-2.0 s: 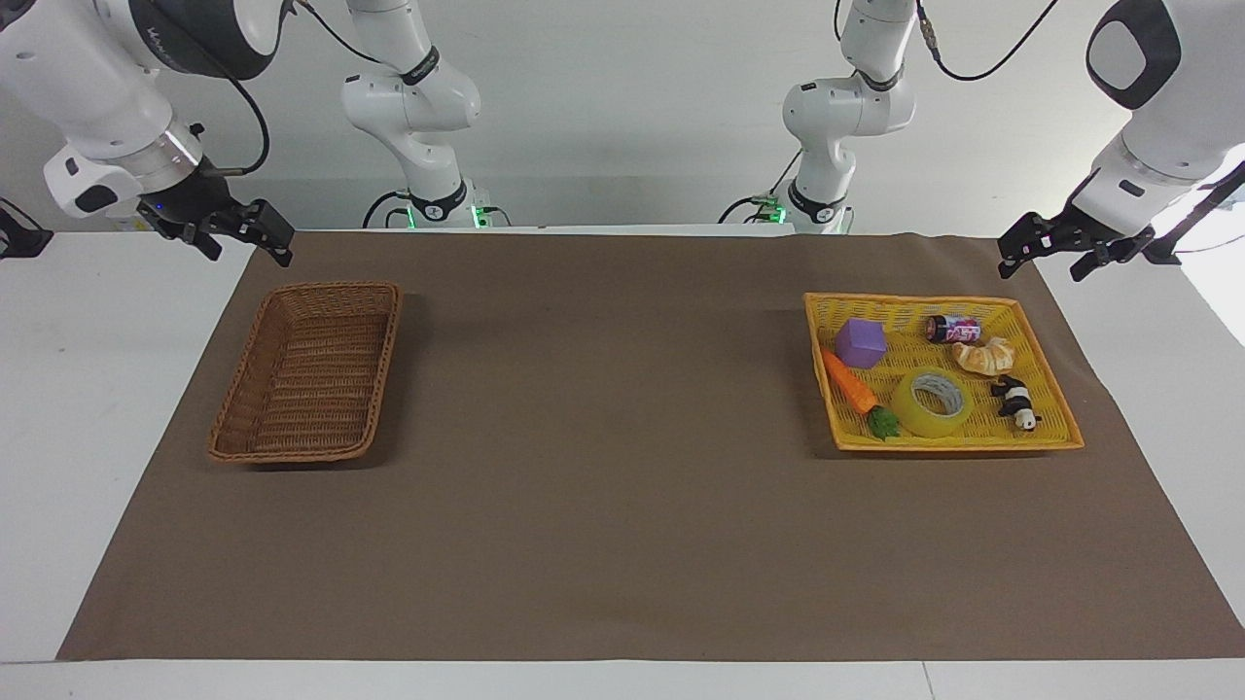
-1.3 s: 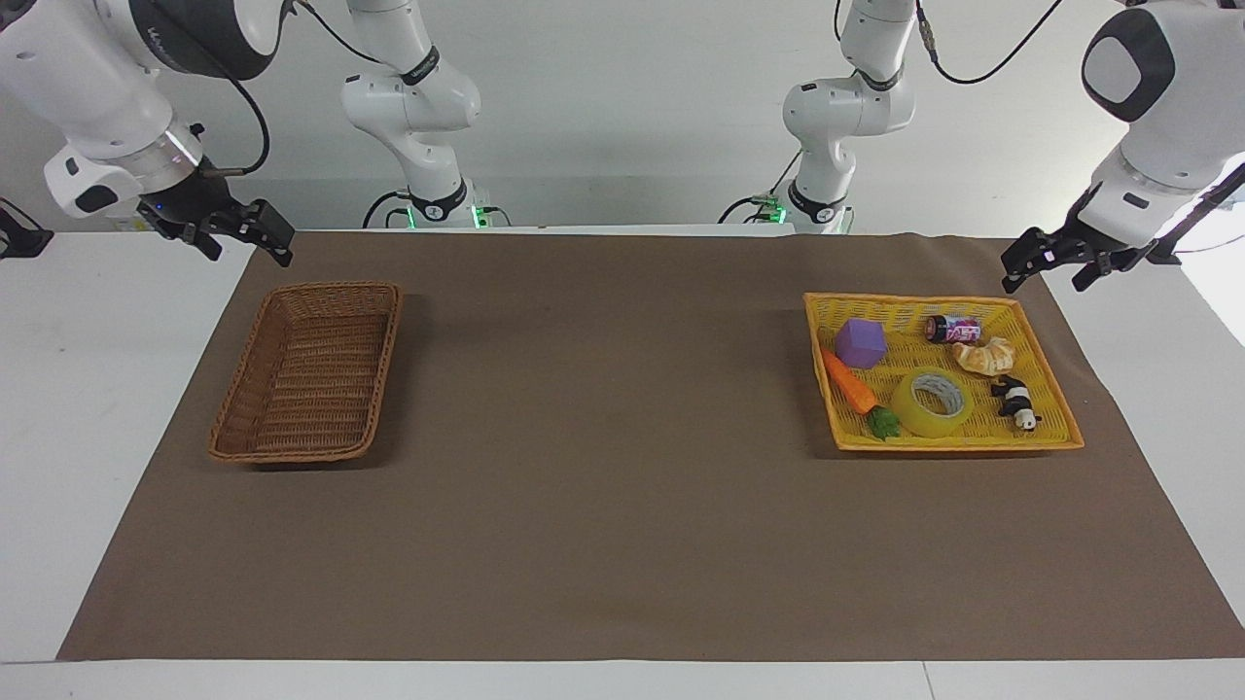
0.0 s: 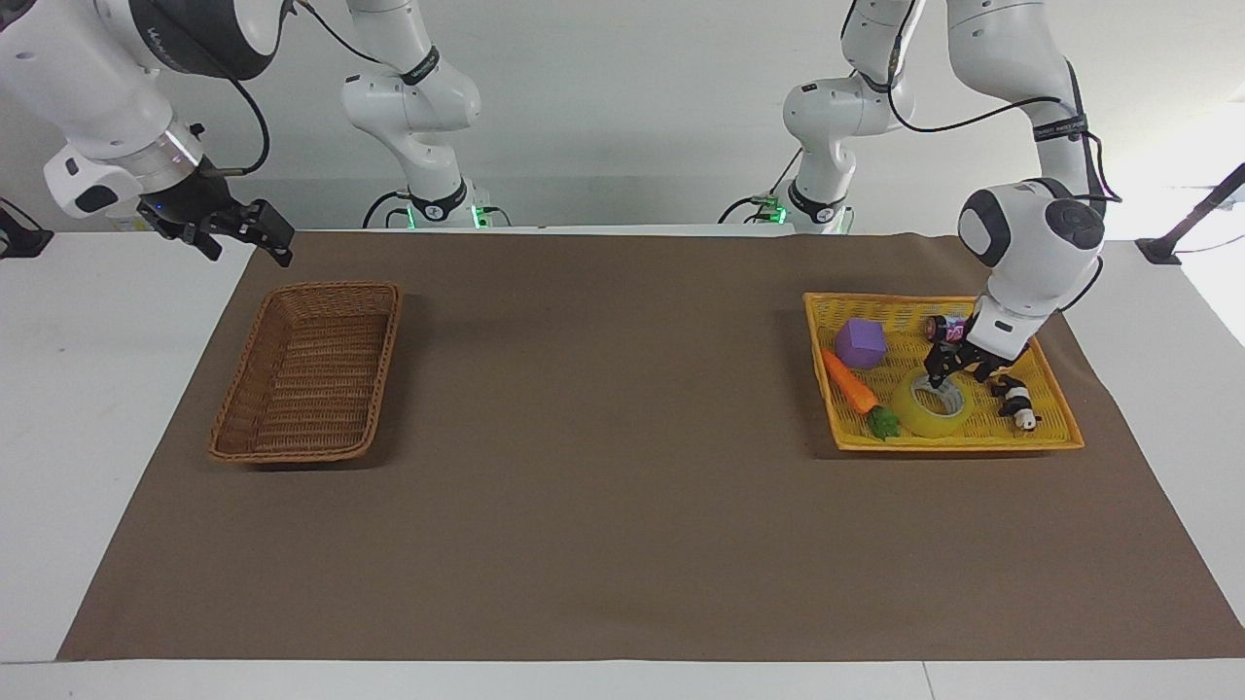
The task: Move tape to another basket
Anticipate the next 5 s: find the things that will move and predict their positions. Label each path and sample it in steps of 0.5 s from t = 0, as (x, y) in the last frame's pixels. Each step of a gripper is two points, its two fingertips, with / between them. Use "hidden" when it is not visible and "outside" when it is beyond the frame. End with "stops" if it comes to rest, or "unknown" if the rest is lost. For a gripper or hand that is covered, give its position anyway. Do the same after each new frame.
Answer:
yellow tape roll: (932, 402) (932, 402) (932, 402) (928, 398) (854, 370) (687, 328) (679, 313) (693, 299) stops
robot's left gripper: (937, 386)/(978, 380) (933, 398)/(968, 392) (932, 407)/(959, 403) (965, 407)/(977, 405) (852, 380)/(864, 377) (685, 331)/(697, 329) (694, 326)/(707, 324) (709, 309)/(721, 307) stops
robot's right gripper: (218, 255)/(285, 261) (218, 255)/(285, 261) (218, 255)/(285, 261) (218, 255)/(285, 261) (218, 255)/(285, 261) (218, 256)/(285, 261) (355, 276)/(404, 245) (537, 314)/(565, 276) (612, 327)/(637, 296) (643, 316)/(673, 284) (651, 314)/(681, 282)

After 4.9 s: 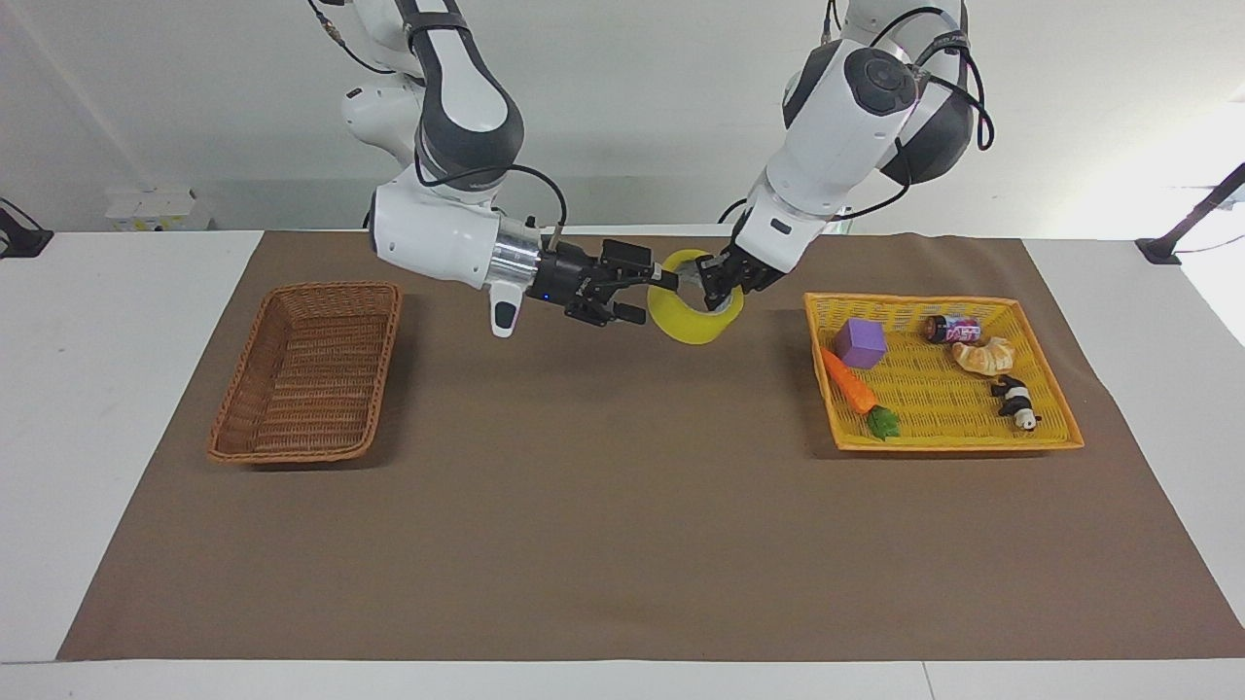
yellow tape roll: (694, 296) (693, 296) (691, 298) (639, 311) (476, 327) (344, 329) (329, 342) (327, 352) (319, 355) (315, 361) (304, 371)
robot's left gripper: (711, 307)/(724, 305) (710, 307)/(723, 306) (707, 307)/(726, 304) (784, 261)/(844, 254) (956, 236)/(1020, 226) (1027, 229)/(1091, 223) (1037, 225)/(1100, 218) (1032, 225)/(1098, 219) (1002, 261)/(1069, 257) (1004, 266)/(1072, 262) (996, 268)/(1062, 265)
robot's right gripper: (647, 316)/(677, 285) (667, 307)/(685, 289) (666, 308)/(684, 290) (646, 316)/(663, 299) (435, 345)/(446, 329) (311, 331)/(319, 317) (309, 350)/(317, 335) (307, 360)/(317, 346) (303, 361)/(318, 343) (270, 365)/(305, 334) (226, 336)/(277, 303)

